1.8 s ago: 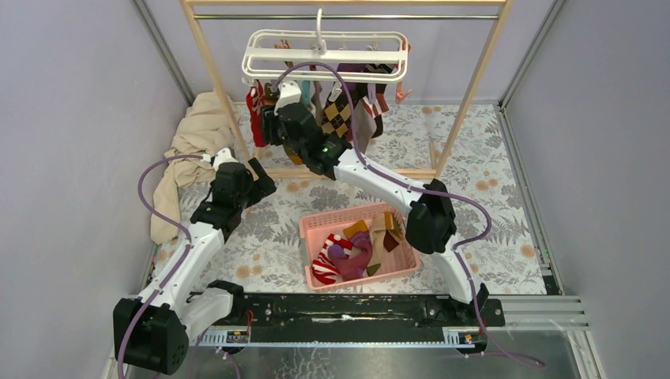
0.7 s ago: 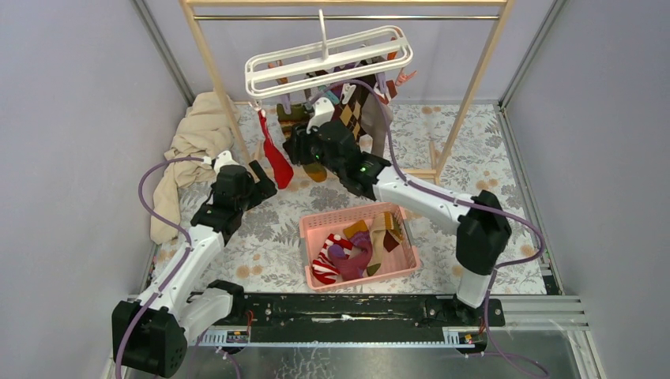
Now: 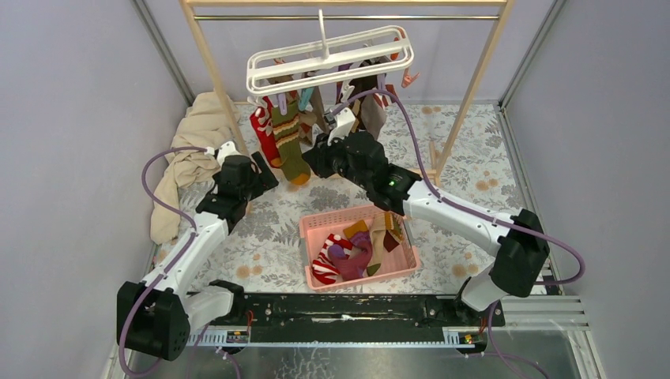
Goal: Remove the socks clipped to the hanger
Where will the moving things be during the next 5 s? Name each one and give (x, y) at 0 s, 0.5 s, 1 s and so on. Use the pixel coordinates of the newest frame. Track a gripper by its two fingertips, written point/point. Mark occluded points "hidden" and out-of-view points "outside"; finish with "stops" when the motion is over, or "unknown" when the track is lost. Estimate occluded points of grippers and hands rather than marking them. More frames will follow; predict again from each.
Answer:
green striped sock: (291, 141) (289, 141) (291, 139) (290, 135) (290, 138) (288, 132) (290, 129) (294, 140) (297, 150) (306, 157) (314, 160)
red sock: (265, 132) (261, 128) (265, 126) (264, 117) (263, 121) (261, 117) (265, 116) (269, 131) (272, 144) (280, 146) (285, 152)
brown and yellow argyle sock: (353, 114) (348, 115) (347, 115) (341, 118) (340, 121) (340, 121) (347, 119) (354, 117) (356, 115) stops
robot's left gripper: (248, 188)/(274, 175) (256, 181)/(282, 170) (258, 186)/(284, 175) (259, 188)/(285, 178) (259, 188)/(285, 178) (259, 189)/(285, 179) (262, 192)/(287, 183) (260, 189)/(287, 179) (264, 183)/(291, 174) (267, 178)/(294, 170) (284, 171)/(310, 169)
robot's right gripper: (303, 155)/(306, 154) (273, 148)/(284, 142) (250, 136)/(264, 130) (257, 134)/(273, 129) (263, 135)/(280, 130) (270, 128)/(292, 123) (292, 128)/(295, 127) (303, 132)/(311, 130) (306, 128)/(320, 121) (300, 146)/(307, 138) (308, 160)/(311, 152)

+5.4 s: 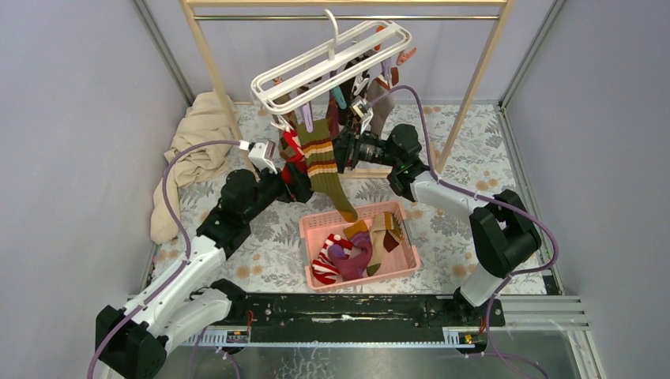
green striped sock: (323, 168) (324, 171) (327, 171) (319, 162) (310, 163) (305, 165) (305, 158) (302, 156) (298, 160) (296, 161) (291, 161)
red sock: (293, 158) (294, 165) (296, 167) (289, 159) (285, 154) (281, 150) (278, 141) (274, 137) (269, 132) (265, 130) (267, 140)
brown and yellow argyle sock: (357, 113) (353, 110) (354, 110) (355, 111) (356, 113) (357, 115) (358, 115) (355, 120) (351, 126) (348, 132) (348, 126)
robot's left gripper: (299, 176)/(323, 181) (302, 182)/(324, 188) (304, 197)/(326, 202) (301, 205)/(323, 207) (298, 200)/(321, 206) (299, 192)/(324, 200) (308, 182)/(322, 185) (313, 177)/(314, 177) (307, 181)/(308, 182) (301, 187)/(302, 187) (295, 187)/(296, 187)
robot's right gripper: (310, 160)/(312, 152) (311, 162)/(314, 155) (311, 164)/(314, 157) (311, 165)/(315, 158) (312, 164)/(315, 158) (311, 167)/(312, 160) (312, 172)/(312, 165) (313, 172)/(312, 165) (321, 168)/(327, 158) (310, 126)/(314, 114) (304, 118)/(309, 110)

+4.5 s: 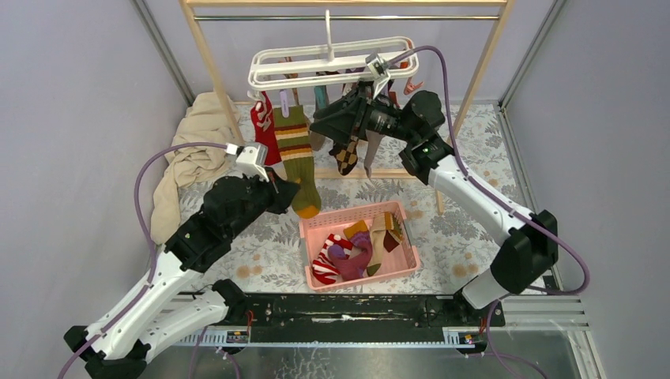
white clip hanger: (333, 64) (328, 61) (324, 62) (318, 63) (327, 64) (340, 64) (329, 65) (325, 65) (320, 65) stops
green striped sock: (296, 160) (291, 161) (292, 165) (295, 171) (299, 171) (303, 172) (305, 174) (306, 175) (307, 177) stops
red sock: (265, 130) (267, 140) (270, 148) (269, 152) (272, 154) (279, 140) (267, 139) (269, 143) (272, 148) (278, 157) (277, 156)
brown and yellow argyle sock: (348, 132) (348, 126) (344, 122) (340, 122) (352, 124) (370, 130) (340, 127) (341, 126) (343, 123) (345, 115) (343, 114)
robot's left gripper: (301, 187)/(301, 187) (295, 187)/(296, 187) (293, 186)/(294, 187) (301, 193)/(302, 193) (304, 194)/(304, 194) (307, 195)/(308, 195) (311, 197)/(312, 197) (315, 199)/(315, 200) (317, 200)/(317, 200) stops
robot's right gripper: (310, 125)/(313, 114) (303, 117)/(308, 109) (299, 110)/(302, 101) (295, 110)/(298, 101) (308, 131)/(309, 120) (312, 134)/(313, 125) (305, 117)/(307, 108) (298, 115)/(300, 106) (294, 118)/(292, 108) (294, 118)/(287, 108) (317, 139)/(318, 131)

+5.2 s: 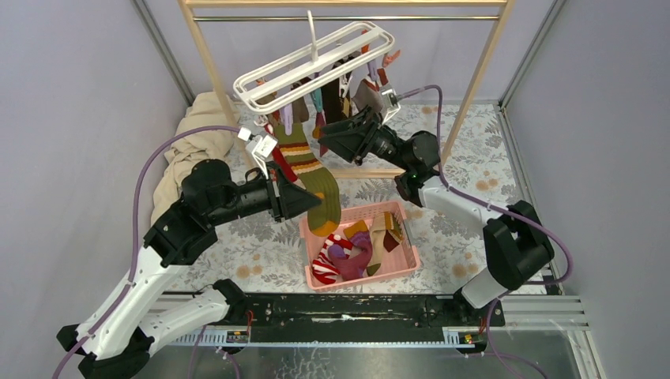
green striped sock: (312, 178) (321, 185) (325, 184) (326, 184) (328, 185) (328, 186) (326, 187) (326, 197) (328, 229) (334, 236) (345, 238)
red sock: (282, 158) (288, 163) (290, 158) (294, 162) (295, 158) (294, 156) (296, 158) (302, 161) (306, 163) (317, 164) (323, 167)
robot's left gripper: (323, 203)/(323, 203) (330, 207)/(330, 208) (331, 209)/(331, 210) (333, 210)/(333, 210) (334, 212)/(335, 212) (334, 213)/(334, 214) (330, 220)/(330, 220) (329, 220)/(329, 221) (332, 220)/(332, 221) (339, 229)/(340, 229) (342, 238)/(345, 238)
robot's right gripper: (319, 138)/(320, 128) (309, 123)/(303, 116) (310, 113)/(301, 107) (309, 116)/(300, 111) (308, 115)/(299, 110) (304, 115)/(299, 112) (307, 113)/(302, 110) (310, 111)/(303, 108) (312, 108)/(304, 106) (330, 126)/(320, 128) (338, 152)/(343, 154)

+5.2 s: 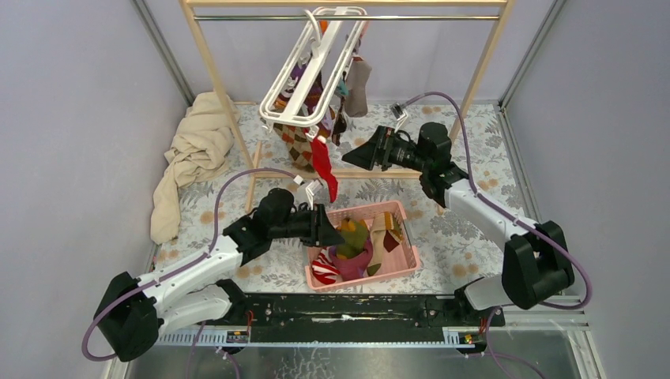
red sock: (323, 169) (284, 152) (265, 144) (254, 139) (260, 133) (258, 153) (273, 150) (286, 148) (288, 154) (288, 161) (291, 162)
brown and yellow argyle sock: (340, 107) (349, 113) (346, 116) (341, 117) (335, 119) (340, 122) (345, 118) (349, 116) (342, 119) (345, 118) (347, 113)
robot's left gripper: (341, 243)/(347, 244) (329, 224)/(347, 232) (307, 225)/(328, 231) (267, 215)/(293, 214) (257, 217)/(285, 214) (253, 206)/(283, 201) (258, 188)/(289, 180) (280, 174)/(302, 169) (305, 172)/(305, 172) (306, 191)/(306, 191) (300, 195)/(300, 195)
robot's right gripper: (343, 156)/(355, 156) (337, 173)/(354, 161) (323, 172)/(340, 157) (293, 170)/(313, 152) (312, 167)/(337, 152) (327, 163)/(354, 150) (332, 166)/(359, 152) (346, 172)/(372, 159) (345, 171)/(371, 157) (321, 138)/(346, 121) (288, 135)/(309, 118)

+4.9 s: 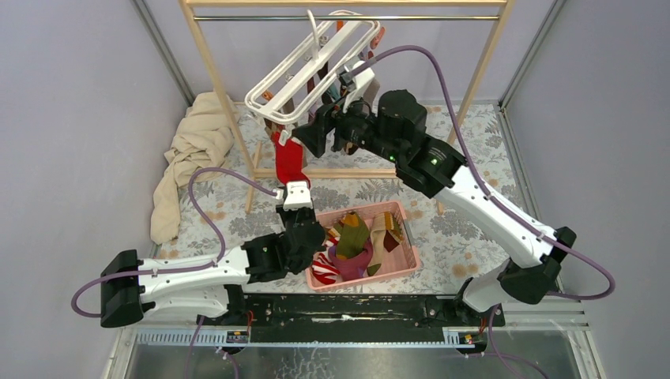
red sock: (290, 161) (294, 165) (294, 168) (310, 191) (343, 215) (380, 239) (381, 237) stops
brown and yellow argyle sock: (348, 113) (345, 111) (345, 114) (344, 118) (345, 119) (348, 120) (345, 122) (342, 123) (340, 125) (339, 126) (343, 132)
robot's left gripper: (301, 195)/(301, 195) (298, 195)/(298, 195) (298, 196)/(298, 196) (307, 199)/(307, 199) (349, 212)/(349, 212) (373, 238)/(382, 243) (361, 225)/(391, 239) (306, 214)/(338, 219) (291, 217)/(323, 220) (289, 217)/(321, 220) (293, 212)/(326, 217)
robot's right gripper: (293, 131)/(315, 114) (284, 139)/(306, 122) (293, 131)/(297, 128) (290, 140)/(308, 126) (364, 150)/(395, 139) (386, 162)/(417, 157) (377, 169)/(406, 163) (350, 156)/(374, 146) (347, 139)/(368, 133) (333, 138)/(339, 134) (339, 143)/(340, 143)

